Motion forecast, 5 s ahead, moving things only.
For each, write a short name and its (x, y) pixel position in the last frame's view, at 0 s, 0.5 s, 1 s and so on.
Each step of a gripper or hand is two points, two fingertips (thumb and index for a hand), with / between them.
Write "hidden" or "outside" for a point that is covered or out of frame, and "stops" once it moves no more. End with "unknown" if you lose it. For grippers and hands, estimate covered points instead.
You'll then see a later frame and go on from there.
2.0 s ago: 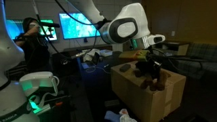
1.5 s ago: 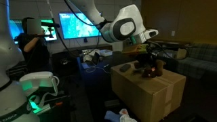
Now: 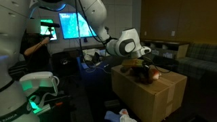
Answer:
hand in image on the left: (47, 38)/(49, 39) (47, 34)/(50, 35) (47, 30)/(50, 31) (49, 28)/(52, 29) (54, 29)/(57, 30) (57, 32)/(60, 33) (59, 35)/(61, 36) (60, 37)/(63, 38) (60, 38)/(63, 39) stops
gripper: (144, 77)/(143, 77) (148, 78)/(142, 77) (149, 71)/(138, 70) (150, 61)/(138, 61) (150, 55)/(139, 56) (148, 55)/(137, 56) (146, 58)/(136, 59) (148, 64)/(138, 64) (148, 66)/(138, 67) (150, 67)/(140, 67) (149, 69)/(141, 69)

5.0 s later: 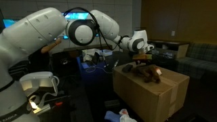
brown plush animal: (147, 73) (146, 74) (145, 74) (144, 75) (144, 76) stops
red plush radish with green leaves: (153, 70) (151, 70) (149, 69) (143, 68) (138, 63) (139, 65) (138, 66) (138, 67) (138, 67) (139, 67) (140, 67)
dark grey block: hidden hidden hidden (133, 68) (131, 67) (131, 67) (130, 66) (130, 66) stops
hand in image on the left: (59, 39)/(61, 40) (56, 37)/(58, 38) outside (50, 35)/(53, 36) (54, 30)/(57, 32) (56, 38)/(59, 39) (55, 38)/(58, 39) outside outside (54, 37)/(57, 38) (55, 37)/(58, 38)
gripper: (149, 69)/(141, 69) (146, 69)/(139, 69) (141, 69)/(134, 68) (139, 64)/(132, 62) (134, 56)/(128, 53) (138, 59)/(132, 56) (140, 68)/(133, 66) (138, 69)/(132, 67) (140, 69)/(130, 65) (143, 67)/(133, 64) (145, 70)/(138, 68)

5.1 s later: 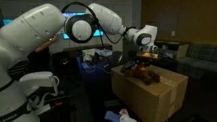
red plush radish with green leaves: (140, 67) (143, 68) (148, 68) (151, 69) stops
dark grey block: (131, 64) (131, 65) (132, 65) (132, 65) (132, 65) (132, 65) (132, 65) (132, 65) (132, 65) (133, 65) (135, 63)
gripper: (144, 70)/(138, 69) (144, 70)/(143, 69) (152, 70)/(151, 70) (156, 71)/(153, 70) (159, 64)/(149, 62) (151, 58)/(140, 56) (141, 59)/(132, 57) (137, 63)/(128, 62) (137, 65)/(128, 64) (138, 66)/(130, 65) (138, 66)/(133, 66)

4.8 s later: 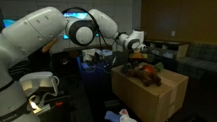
dark grey block: (135, 65) (135, 62) (137, 52) (136, 46) (128, 47) (113, 57) (106, 76) (105, 94) (106, 110) (105, 117) (107, 121)
hand in image on the left: (55, 38)/(58, 39) (49, 37)/(51, 38) outside (33, 22)/(36, 23) (27, 24)/(30, 25) (23, 33)/(26, 34) (28, 41)/(32, 43) (28, 47)/(32, 48) (26, 51)/(29, 52) (27, 54)/(31, 55) (27, 56)/(30, 58)
gripper: (138, 66)/(132, 66) (138, 63)/(133, 63) (139, 54)/(134, 54) (145, 50)/(138, 50) (135, 49)/(129, 48) (119, 59)/(114, 57) (111, 80)/(108, 76) (113, 100)/(110, 95) (111, 115)/(108, 108) outside/(106, 115) outside/(106, 120)

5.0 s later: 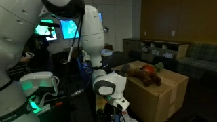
hand in image on the left: (27, 56)/(30, 58) (26, 56)/(29, 58) (25, 55)/(28, 56) (27, 51)/(30, 53) (29, 48)/(32, 50) (30, 50)/(33, 52) (30, 53)/(34, 55) (31, 54)/(34, 57) (31, 56)/(35, 58) (32, 57)/(35, 59) (30, 59)/(34, 60)
gripper: outside/(106, 120) outside outside outside/(116, 120) (110, 118)/(114, 109) (105, 107)/(110, 101) (102, 106)/(108, 100) (101, 110)/(109, 103) (101, 112)/(109, 106) (103, 115)/(111, 108) (104, 116)/(112, 109)

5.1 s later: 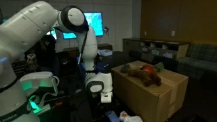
hand in image on the left: (29, 59)/(33, 61) (29, 57)/(32, 59) (29, 57)/(32, 58) (28, 56)/(31, 58) (27, 55)/(31, 57) (28, 54)/(31, 56) (28, 54)/(31, 55) (28, 54)/(31, 55) (28, 55)/(31, 57) (27, 55)/(30, 57) (28, 57)/(31, 58)
gripper: (104, 118)/(112, 111) (107, 121)/(115, 113) outside/(123, 117) outside/(126, 117) outside/(124, 117) outside/(123, 116) outside/(120, 114) outside/(117, 114) (108, 118)/(114, 110) (105, 118)/(110, 109) (107, 118)/(112, 109)

